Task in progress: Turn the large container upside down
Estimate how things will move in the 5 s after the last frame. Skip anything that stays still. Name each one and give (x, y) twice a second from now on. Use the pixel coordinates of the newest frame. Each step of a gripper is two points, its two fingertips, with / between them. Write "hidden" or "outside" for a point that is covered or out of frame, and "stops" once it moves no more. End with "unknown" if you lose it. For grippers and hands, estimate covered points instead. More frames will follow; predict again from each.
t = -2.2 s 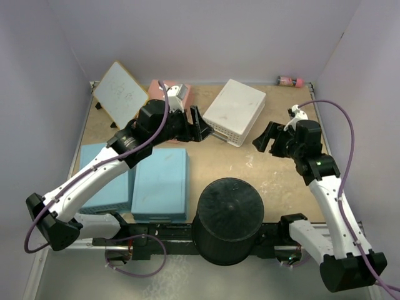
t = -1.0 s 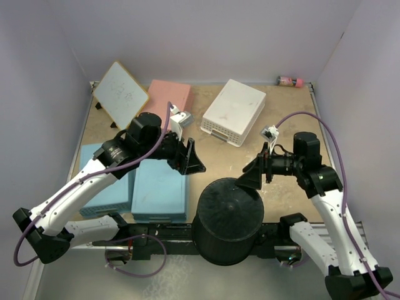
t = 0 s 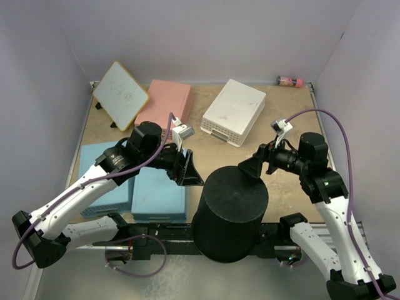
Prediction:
large black bucket: (229, 214) (228, 211) (227, 207) (226, 206) (229, 209) (240, 212) (249, 212) (254, 209) (242, 220) (238, 219) (238, 219)
robot's left gripper: (196, 174)/(204, 183) (193, 175)/(201, 184) (192, 182)/(199, 191) (183, 201)/(189, 209) (194, 210)/(199, 216) (206, 200)/(212, 205) (214, 193)/(221, 197) (222, 184)/(228, 189) (214, 162)/(222, 167) (202, 154)/(211, 161) (191, 144)/(203, 152)
robot's right gripper: (239, 163)/(253, 155) (241, 160)/(256, 152) (243, 156)/(258, 150) (243, 156)/(258, 149) (242, 157)/(257, 150) (242, 159)/(256, 151) (243, 161)/(257, 152) (245, 159)/(260, 150) (245, 165)/(260, 156) (244, 171)/(259, 159) (243, 170)/(256, 156)

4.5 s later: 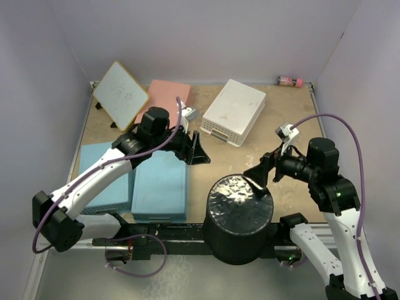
large black bucket: (238, 219) (238, 219) (238, 219) (239, 218) (239, 218) (241, 209) (233, 194) (228, 185) (232, 188) (239, 181) (244, 172)
robot's left gripper: (201, 153)/(210, 160) (190, 144)/(203, 152) (187, 177)/(193, 187) (194, 177)/(199, 185) (195, 177)/(200, 185) (197, 176)/(202, 183) (196, 174)/(202, 182) (189, 170)/(197, 179) (187, 189)/(194, 195) (209, 185)/(216, 188) (181, 120)/(200, 123)
robot's right gripper: (245, 171)/(259, 159) (243, 171)/(255, 157) (240, 182)/(246, 172) (242, 171)/(242, 170) (243, 168)/(243, 168) (256, 157)/(256, 157) (270, 154)/(270, 154) (272, 158)/(272, 158) (268, 158)/(268, 158) (271, 152)/(271, 152) (272, 127)/(296, 131)

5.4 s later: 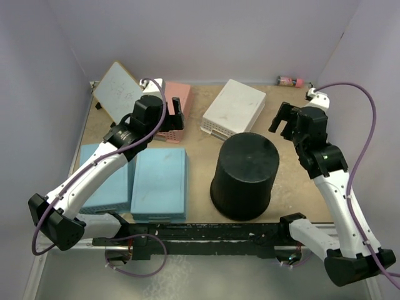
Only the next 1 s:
large black bucket: (244, 176) (255, 173) (245, 164)
robot's left gripper: (159, 117)/(183, 116) (148, 115)/(173, 112) (149, 116)/(173, 114)
robot's right gripper: (275, 119)/(299, 127) (272, 118)/(296, 125) (252, 132)/(273, 129)

